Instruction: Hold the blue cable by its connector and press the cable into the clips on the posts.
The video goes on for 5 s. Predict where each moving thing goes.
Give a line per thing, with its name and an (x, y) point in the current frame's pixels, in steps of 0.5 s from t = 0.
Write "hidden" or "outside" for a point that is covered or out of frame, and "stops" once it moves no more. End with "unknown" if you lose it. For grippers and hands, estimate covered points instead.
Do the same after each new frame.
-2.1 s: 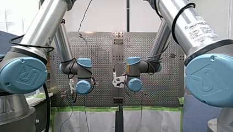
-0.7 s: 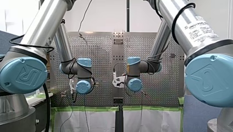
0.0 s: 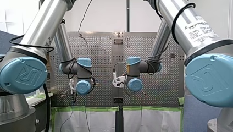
robot's left gripper: (92, 80) (92, 80) (92, 80) (92, 80) (92, 80) (92, 80) (92, 80) (92, 80) (91, 83) (91, 85) (91, 83)
robot's right gripper: (124, 78) (124, 78) (124, 78) (124, 78) (124, 78) (124, 78) (124, 78) (121, 87) (121, 88) (121, 88) (120, 86)

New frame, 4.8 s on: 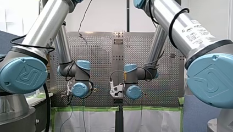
blue cable: (84, 107) (84, 103) (85, 97) (86, 91) (88, 84) (85, 82) (81, 79) (79, 78) (75, 78) (71, 78) (72, 78)
robot's left gripper: (90, 85) (89, 80) (89, 70) (89, 59) (88, 46) (84, 40) (79, 38) (75, 34) (70, 36) (68, 38) (70, 37)
robot's right gripper: (121, 88) (120, 81) (119, 68) (120, 50) (118, 44) (116, 40) (112, 33) (109, 32) (107, 33) (109, 33) (110, 33)

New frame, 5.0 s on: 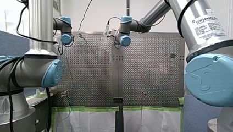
blue cable: (72, 78) (76, 78) (76, 78) (76, 78) (77, 78) (77, 78) (78, 77) (79, 77) (80, 77) (82, 77) (83, 77)
robot's left gripper: (70, 37) (71, 37) (71, 37) (71, 38) (71, 38) (70, 40) (71, 40) (73, 37) (73, 37) (78, 37) (78, 36)
robot's right gripper: (110, 33) (113, 35) (115, 35) (115, 40) (116, 37) (116, 32) stops

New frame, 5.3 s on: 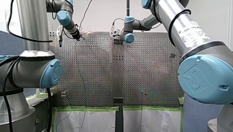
robot's left gripper: (78, 37) (77, 35) (77, 35) (78, 35) (78, 35) (79, 35) (86, 36) (84, 35) (86, 36) (86, 33) (86, 34)

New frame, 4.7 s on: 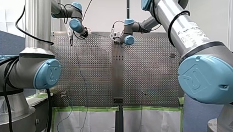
blue cable: (83, 77) (83, 77) (81, 78) (80, 78) (80, 79) (79, 79) (78, 78) (78, 76) (78, 76) (78, 76) (82, 76)
robot's left gripper: (86, 34) (85, 34) (86, 39) (91, 49) (96, 59) (98, 65) (100, 72) (105, 72) (108, 77) (114, 79) (117, 87)
robot's right gripper: (115, 36) (115, 36) (116, 41) (117, 47) (120, 53) (122, 57) (124, 65) (128, 80) (134, 90) (140, 96) (147, 103)

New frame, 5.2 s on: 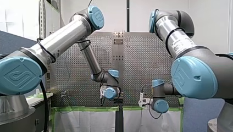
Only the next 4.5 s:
blue cable: (84, 76) (89, 76) (93, 77) (96, 77) (98, 76) (99, 76) stops
robot's left gripper: (119, 91) (123, 99) (124, 107) (130, 103) (134, 98) (135, 94) (135, 93) (136, 95) (135, 95) (133, 94)
robot's right gripper: (150, 103) (152, 97) (159, 95) (164, 96) (166, 93) (168, 90) stops

